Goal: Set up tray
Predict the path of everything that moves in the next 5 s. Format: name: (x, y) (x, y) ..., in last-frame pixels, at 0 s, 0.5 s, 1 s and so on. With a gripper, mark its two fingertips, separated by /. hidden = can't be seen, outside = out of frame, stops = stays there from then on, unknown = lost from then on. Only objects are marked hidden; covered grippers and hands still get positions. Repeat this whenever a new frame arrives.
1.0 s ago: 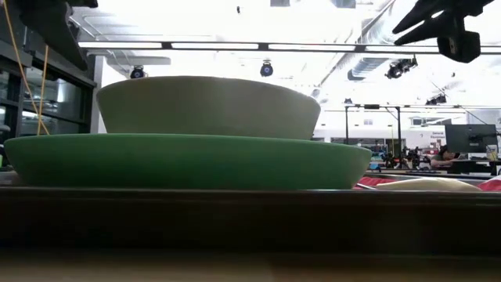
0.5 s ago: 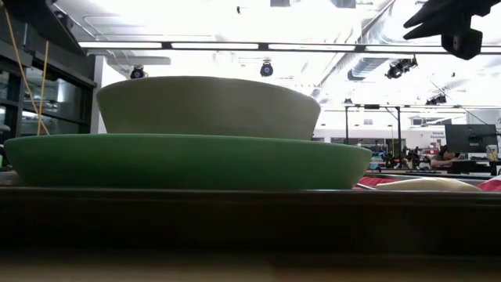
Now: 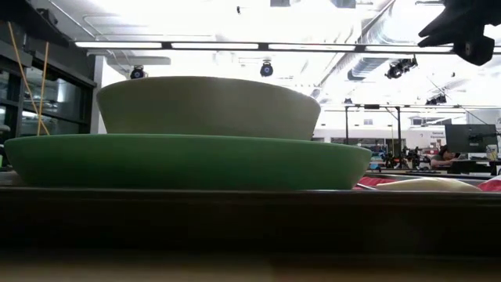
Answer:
robot's left gripper: (73, 47)/(56, 34) (66, 62)/(43, 47) (78, 43)/(53, 26) (88, 50)/(58, 32) (100, 48)/(67, 29) (108, 53)/(73, 37) (114, 65)/(80, 52) (116, 61)/(85, 49) stops
robot's right gripper: (419, 37)/(419, 43) (426, 32)/(426, 38) (430, 39)/(429, 45) (424, 45)/(422, 52) (415, 59)/(413, 66) (414, 61)/(411, 68) (412, 64)/(409, 71) (411, 72)/(408, 78) (418, 72)/(413, 77) (416, 68)/(412, 74) (416, 68)/(412, 74)

